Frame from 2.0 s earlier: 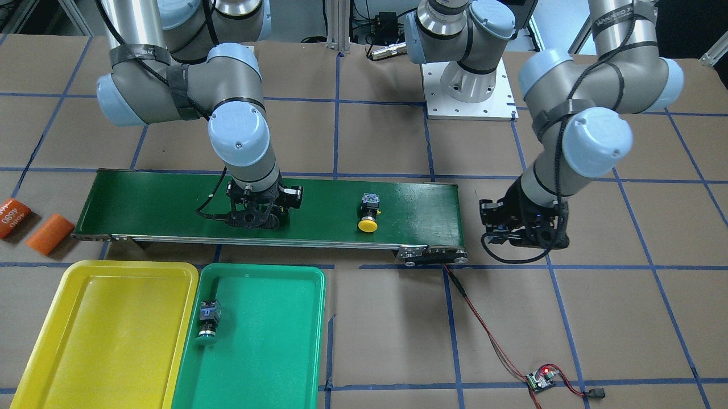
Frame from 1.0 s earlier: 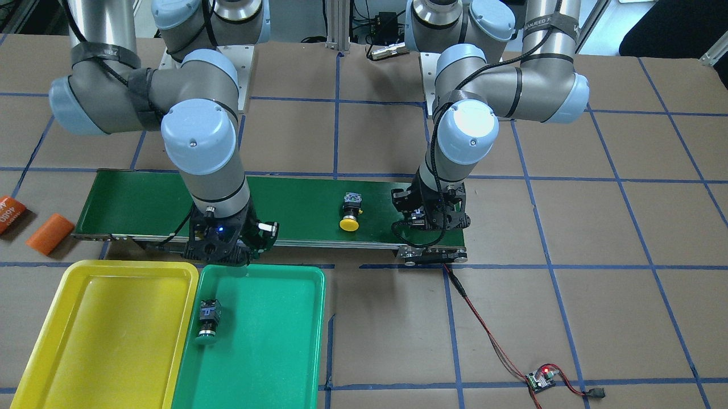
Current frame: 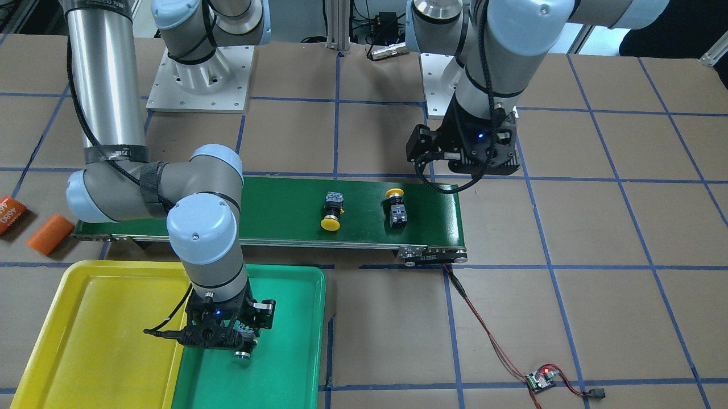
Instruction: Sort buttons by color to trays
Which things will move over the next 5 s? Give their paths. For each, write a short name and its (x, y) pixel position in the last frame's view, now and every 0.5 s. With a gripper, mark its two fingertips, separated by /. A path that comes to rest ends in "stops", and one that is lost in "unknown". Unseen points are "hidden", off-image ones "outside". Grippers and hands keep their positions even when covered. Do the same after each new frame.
yellow push button: (332, 211) (323, 211) (314, 210) (305, 210) (295, 210) (286, 210) (276, 210) (268, 210) (261, 210) (201, 241) (137, 276)
yellow push button: (396, 208) (387, 208) (378, 208) (369, 207) (360, 207) (351, 206) (342, 206) (333, 206) (324, 206) (315, 205) (306, 205)
robot's left gripper: (469, 176)/(420, 174) (522, 161)/(469, 159) (531, 178)/(477, 177) (539, 175)/(484, 176) (537, 172)/(482, 172) (534, 172)/(480, 172) (534, 172)/(480, 172) (531, 165)/(477, 164) stops
robot's right gripper: (255, 329)/(224, 327) (257, 300)/(208, 297) (250, 214)/(200, 209) (254, 184)/(206, 180) (257, 182)/(210, 180) (269, 193)/(225, 190) (284, 206)/(242, 204) (289, 211)/(249, 209) (268, 212)/(253, 211) (220, 227)/(203, 225) (126, 282)/(107, 281)

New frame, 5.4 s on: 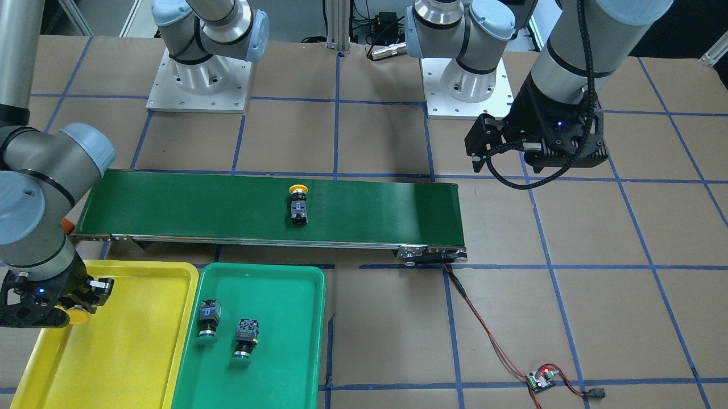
yellow push button: (80, 306) (87, 310) (94, 315) (94, 315) (94, 315) (94, 315) (94, 315) (94, 315) (94, 315) (94, 315) hidden
yellow push button: (298, 204) (289, 204) (281, 204) (272, 203) (263, 203) (253, 203) (244, 203) (236, 201) (208, 211) (181, 221) (159, 250)
robot's right gripper: (92, 307)/(73, 306) (88, 308)/(55, 307) (94, 275)/(37, 272) (140, 205)/(86, 204) (216, 192)/(168, 194) (247, 193)/(204, 196) (252, 195)/(211, 198) (250, 210)/(211, 212) (232, 213)/(218, 213) (197, 231)/(180, 230) (147, 301)/(129, 300)

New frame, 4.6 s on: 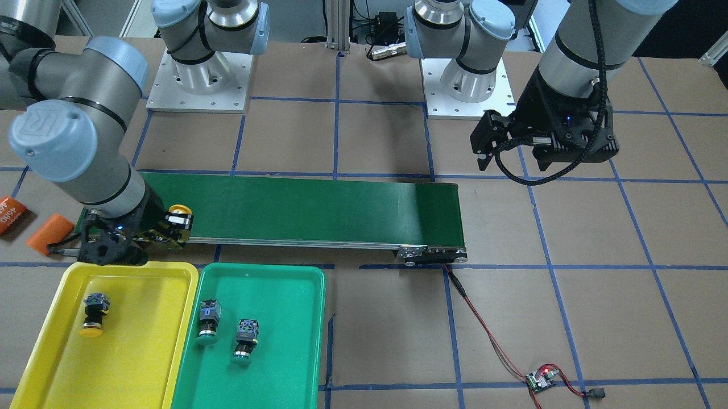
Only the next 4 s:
yellow push button: (175, 223) (155, 256) (135, 290) (120, 317) stops
robot's right gripper: (184, 242)/(166, 241) (144, 310)/(126, 309) (131, 319)/(112, 318) (137, 306)/(86, 303) (163, 205)/(106, 202) (201, 118)/(145, 116) (200, 108)/(145, 105) (202, 122)/(147, 119) (208, 122)/(153, 121)

